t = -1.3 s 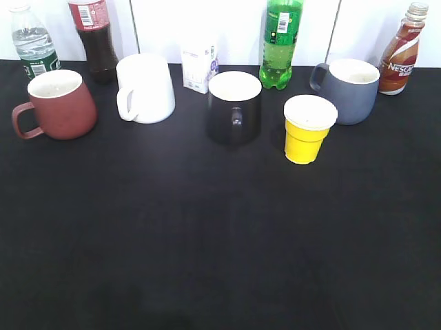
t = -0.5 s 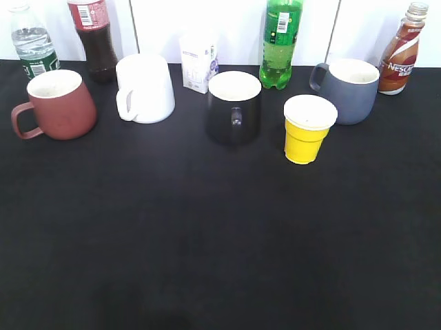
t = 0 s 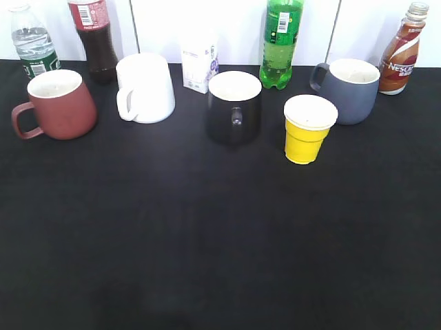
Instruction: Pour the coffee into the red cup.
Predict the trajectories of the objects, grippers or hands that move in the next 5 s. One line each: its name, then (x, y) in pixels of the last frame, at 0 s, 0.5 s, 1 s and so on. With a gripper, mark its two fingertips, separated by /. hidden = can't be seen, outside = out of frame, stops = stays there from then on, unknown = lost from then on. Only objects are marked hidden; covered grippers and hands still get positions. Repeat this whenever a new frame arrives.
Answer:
red mug: (58, 105) (56, 103) (55, 102) (53, 100) (81, 116) (110, 131) (137, 147) (154, 157) stops
robot's left gripper: outside outside (6, 126)/(34, 126) (8, 101)/(32, 101) (22, 93)/(25, 93) (86, 112)/(88, 113) (132, 128)/(134, 130) stops
robot's right gripper: outside outside outside outside outside outside outside outside outside outside (400, 64)/(433, 60)

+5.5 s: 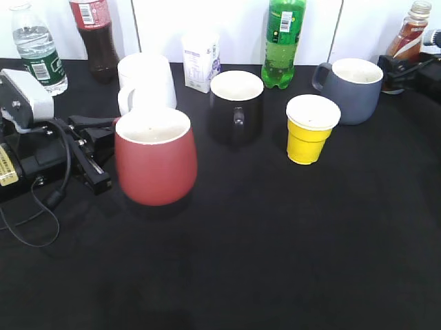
red mug: (153, 155) (153, 155) (153, 156) (154, 158) (153, 153) (150, 143) (150, 144) (151, 147) stops
Nescafe coffee bottle: (404, 50) (406, 35) hidden (215, 0) (214, 10) (214, 24) (215, 27) stops
robot's left gripper: (131, 127)/(133, 128) (131, 127)/(133, 128) (131, 127)/(133, 128) (133, 129)/(135, 131) (132, 125)/(134, 127) (128, 103)/(130, 105) (132, 107)/(134, 110) stops
robot's right gripper: (388, 61)/(420, 58) (378, 66)/(403, 63) outside (235, 6)/outside (203, 43)/outside (210, 46)/outside (213, 45)/outside (215, 41)/outside stops

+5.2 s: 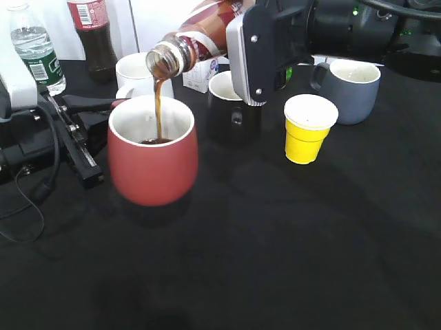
red mug: (151, 149) (151, 150) (150, 150) (150, 150) (150, 151) (150, 151) (150, 151) (149, 148) (148, 144) (140, 128) (113, 107)
Nescafe coffee bottle: (216, 27) (216, 27) (216, 27) (216, 27) (216, 27) (215, 28) (215, 28) (214, 25) (213, 16) (205, 6) (199, 1)
robot's left gripper: (131, 108)/(134, 111) (131, 108)/(134, 111) (131, 108)/(133, 111) (131, 108)/(133, 111) (131, 108)/(133, 111) (131, 108)/(133, 111) (130, 108)/(133, 111) (130, 109)/(133, 112) (126, 104)/(130, 107) (118, 94)/(121, 97) (50, 66)/(55, 67)
robot's right gripper: (216, 40)/outside (216, 40)/outside (216, 40)/outside (217, 40)/outside (217, 40)/outside (217, 40)/outside (217, 39)/outside (217, 39)/outside (215, 40)/outside (178, 15)/outside (171, 3)/outside

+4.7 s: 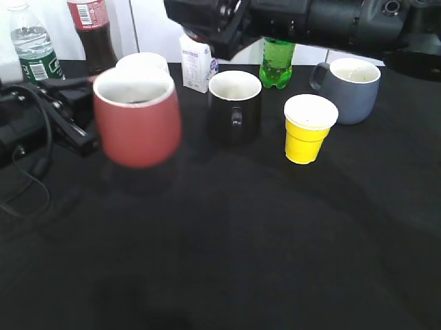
red mug: (134, 115) (96, 100) (57, 85) (55, 88) (64, 98) stops
Nescafe coffee bottle: (198, 1) (200, 1) (202, 1) (202, 1) (203, 1) hidden hidden hidden (421, 45) (415, 53) (411, 58)
robot's left gripper: (104, 83)/(108, 85) (9, 63)/(13, 64) (6, 70)/(11, 71) (33, 86)/(37, 87) (29, 90)/(43, 91) (12, 106)/(28, 107) (41, 85)/(59, 91) (40, 88)/(58, 95) (40, 89)/(59, 96) (40, 90)/(59, 97) (53, 103)/(70, 111)
robot's right gripper: (171, 4)/outside (171, 3)/outside outside outside outside outside outside (417, 14)/outside (400, 72)/(429, 71) (392, 79)/(424, 78) (403, 97)/(437, 96)

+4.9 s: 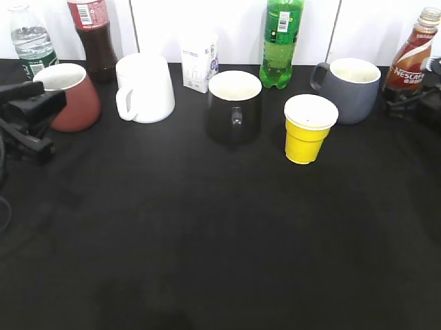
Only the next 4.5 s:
robot's left gripper: (42, 92)/(60, 99) (66, 127)/(82, 137) outside outside stops
robot's right gripper: (397, 94)/(430, 94) (409, 130)/outside outside outside stops

